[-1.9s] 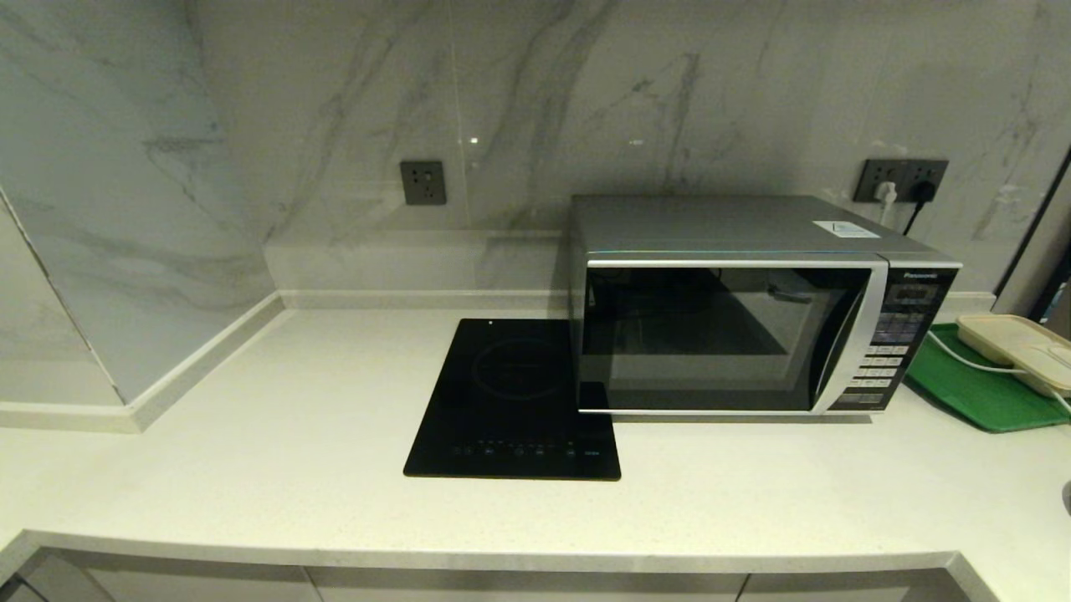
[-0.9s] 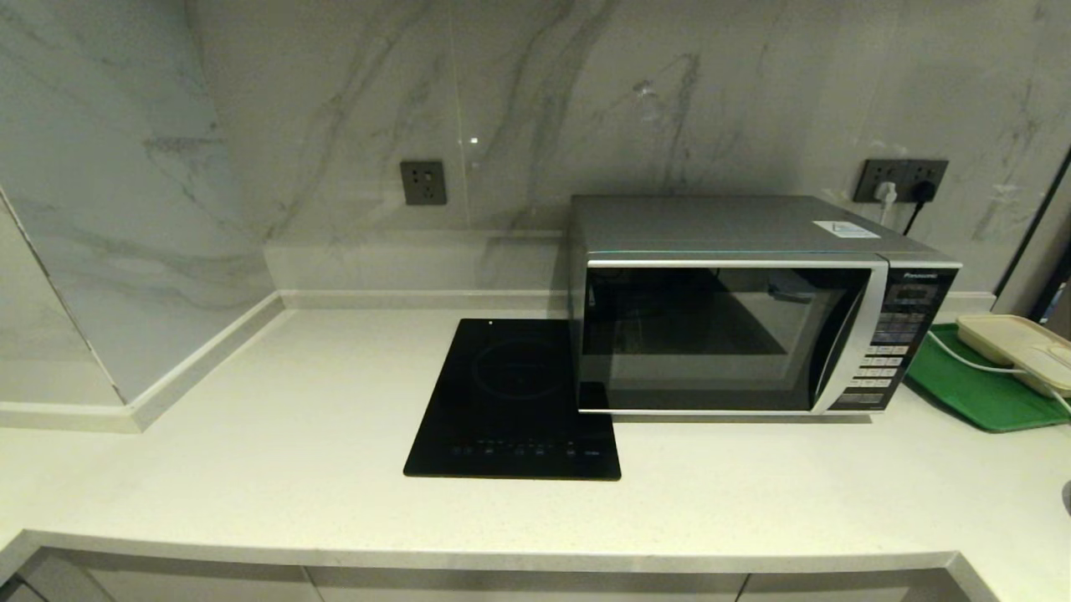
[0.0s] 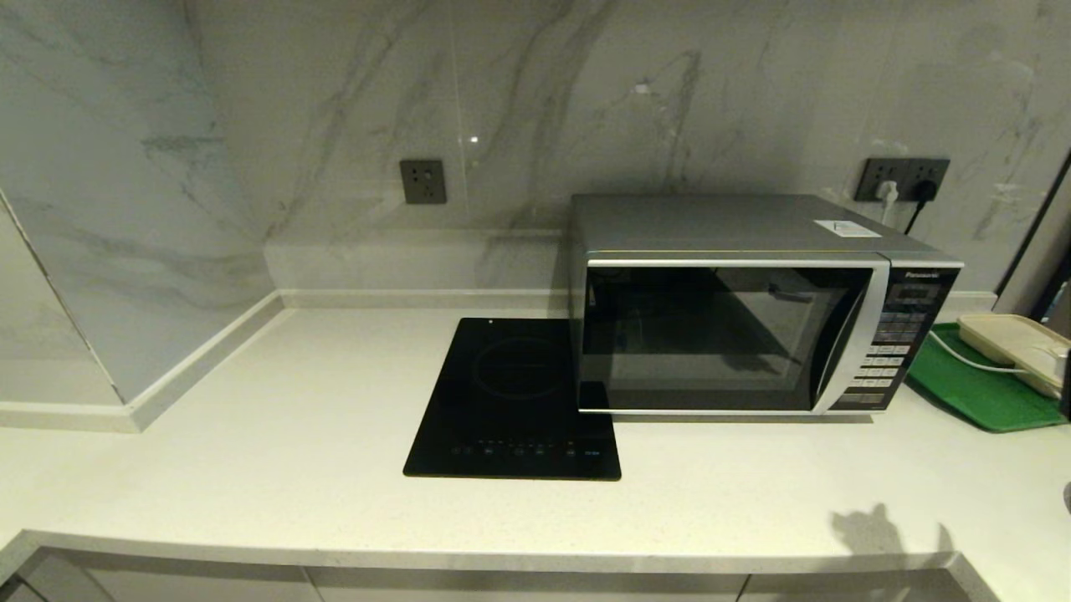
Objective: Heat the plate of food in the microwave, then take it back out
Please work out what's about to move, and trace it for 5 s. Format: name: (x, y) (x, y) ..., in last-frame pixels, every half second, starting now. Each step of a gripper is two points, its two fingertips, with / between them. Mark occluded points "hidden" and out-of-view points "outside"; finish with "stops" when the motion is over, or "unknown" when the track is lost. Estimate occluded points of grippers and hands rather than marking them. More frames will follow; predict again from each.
silver-framed microwave door with dark glass: (721, 336) (721, 336) (721, 336) (721, 336) (721, 336) (725, 339) (733, 347) (741, 354) (755, 365) stops
robot's right gripper: (1032, 348)/outside (856, 356)/(942, 376) (807, 347)/(886, 366) (809, 341)/(884, 361) (829, 335)/(904, 357) (846, 334)/(925, 358) (858, 355)/(944, 384) (836, 371)/(927, 397) (840, 344)/(899, 354) (927, 250)/(930, 252) (878, 203)/(881, 204)

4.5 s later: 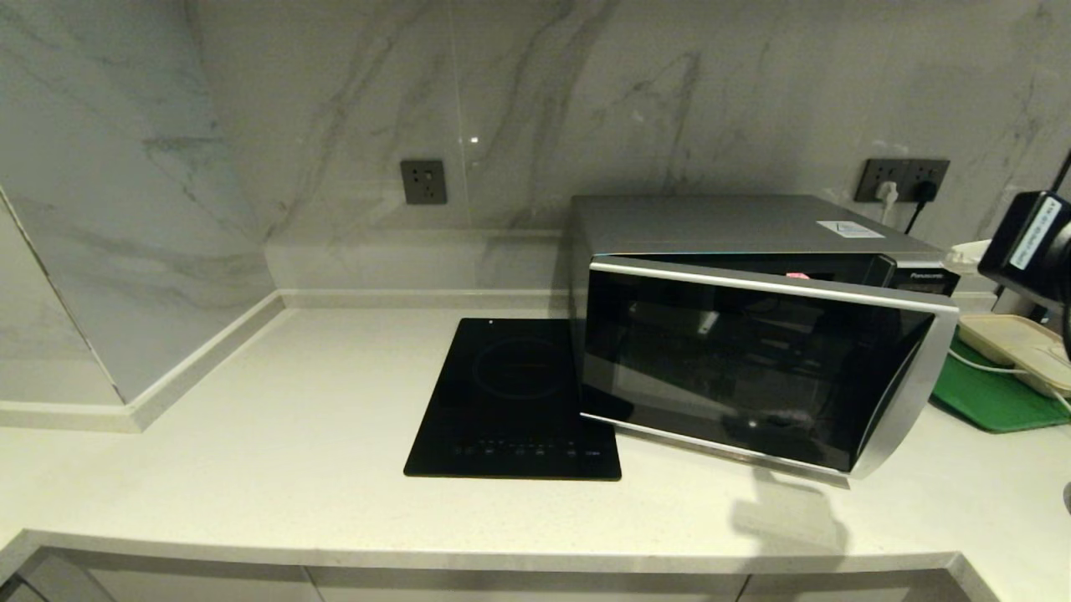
silver-framed microwave door with dark glass: (755, 365) (756, 366) (757, 367) (759, 369) (775, 391) (780, 416) (756, 438) (734, 446) (706, 449) (678, 452) (631, 450)
robot's right gripper: (923, 248)/(925, 249) (875, 202)/(878, 204) (876, 238)/(878, 239) (883, 281)/(885, 282) (898, 313)/(900, 314) (946, 328)/(949, 329) (938, 376)/(940, 377) (913, 422)/(914, 421) (854, 431)/(855, 429) (745, 421)/(746, 420) (699, 455)/(700, 453)

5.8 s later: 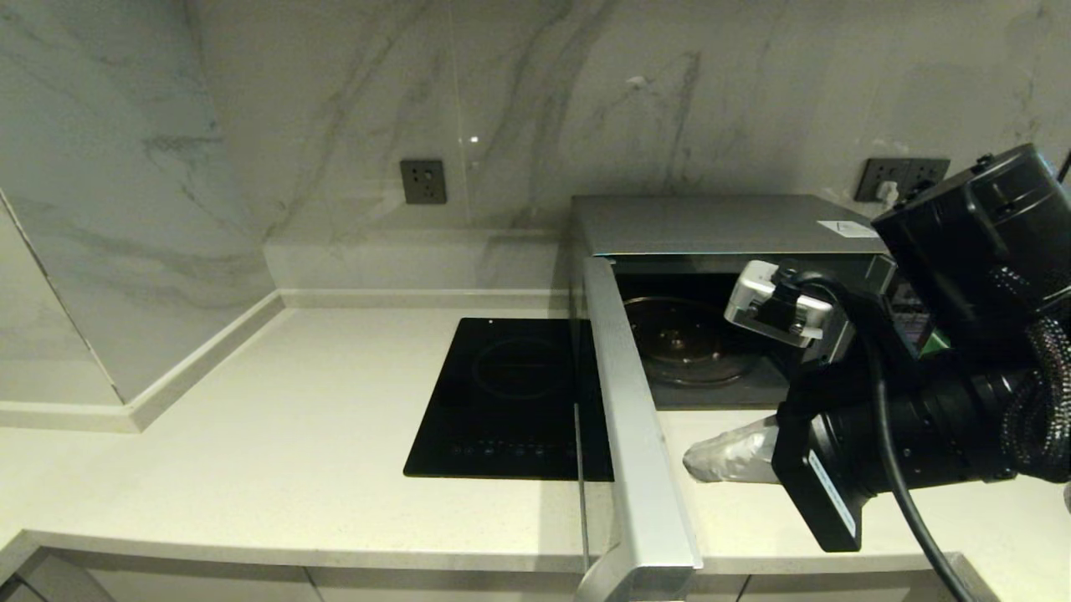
silver-framed microwave door with dark glass: (626, 450) (615, 448) (604, 447) stops
robot's right gripper: (673, 456)/(674, 454) (647, 448)/(648, 446) (669, 444)/(671, 443) (766, 384)/(768, 384) (963, 404)/(994, 417) outside outside outside outside outside outside

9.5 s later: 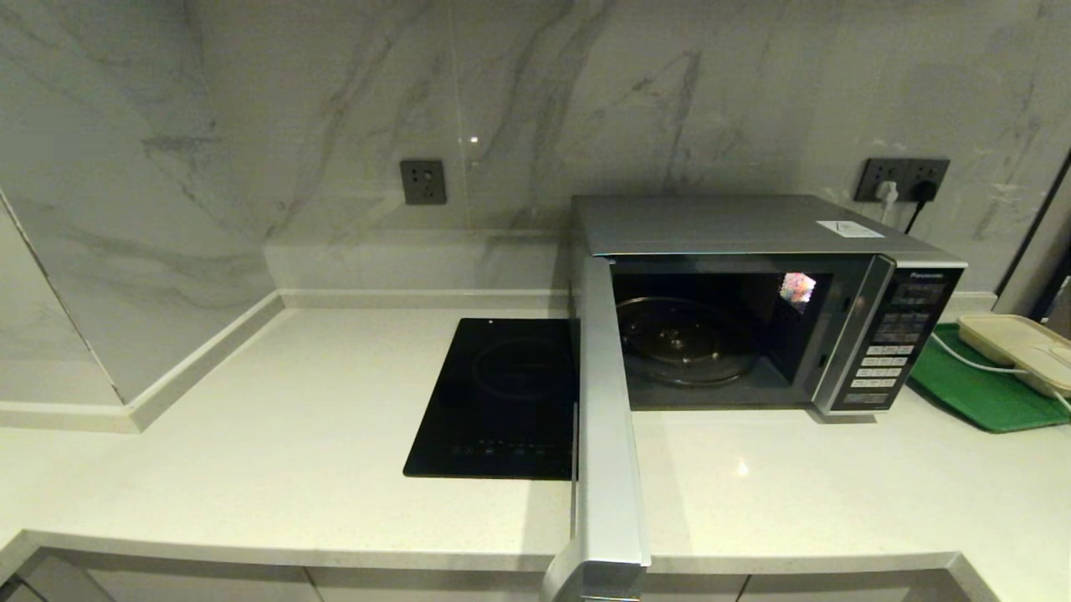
purple plate of fries: hidden hidden (1069, 531) (1062, 529) (1014, 519) (949, 487) (881, 455) (806, 427) (756, 392) (730, 366) (716, 352)
robot's right gripper: outside outside outside outside outside (1045, 538)/(1048, 540) (949, 484)/(951, 485) (872, 460)/(873, 462) (793, 428)/(795, 430) (765, 390)/(766, 391) (739, 378)/(740, 379)

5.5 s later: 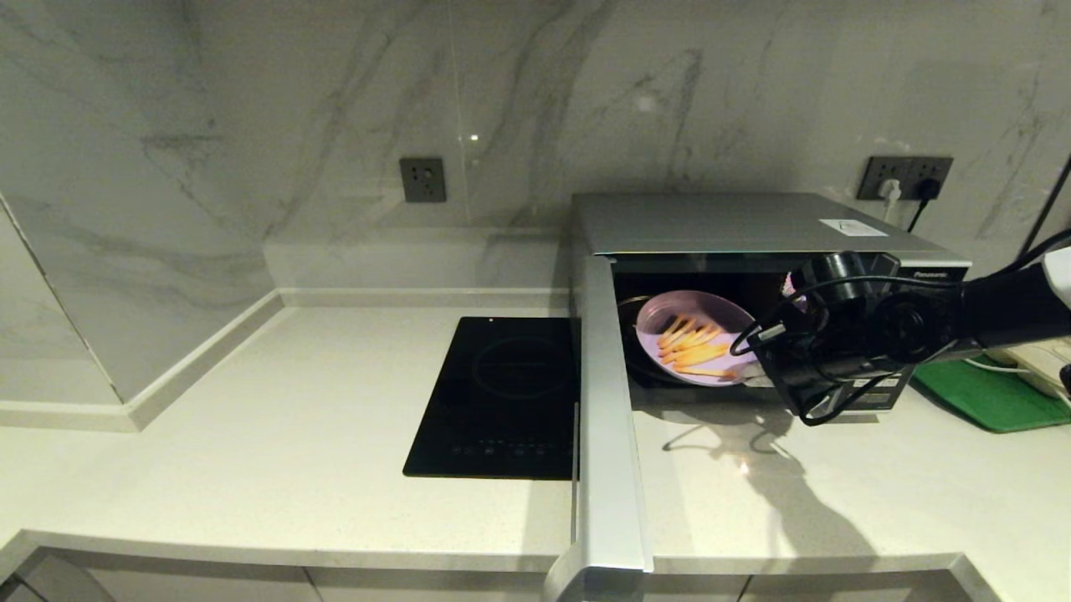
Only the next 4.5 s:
robot's right gripper: (735, 368)/(736, 370) (734, 358)/(735, 360) (726, 351)/(726, 353) (718, 356)/(719, 358) (714, 357)/(715, 358) (712, 360)/(713, 361) (711, 360)/(712, 362) (704, 340)/(723, 373) (708, 317)/(734, 363) (729, 337)/(767, 391)

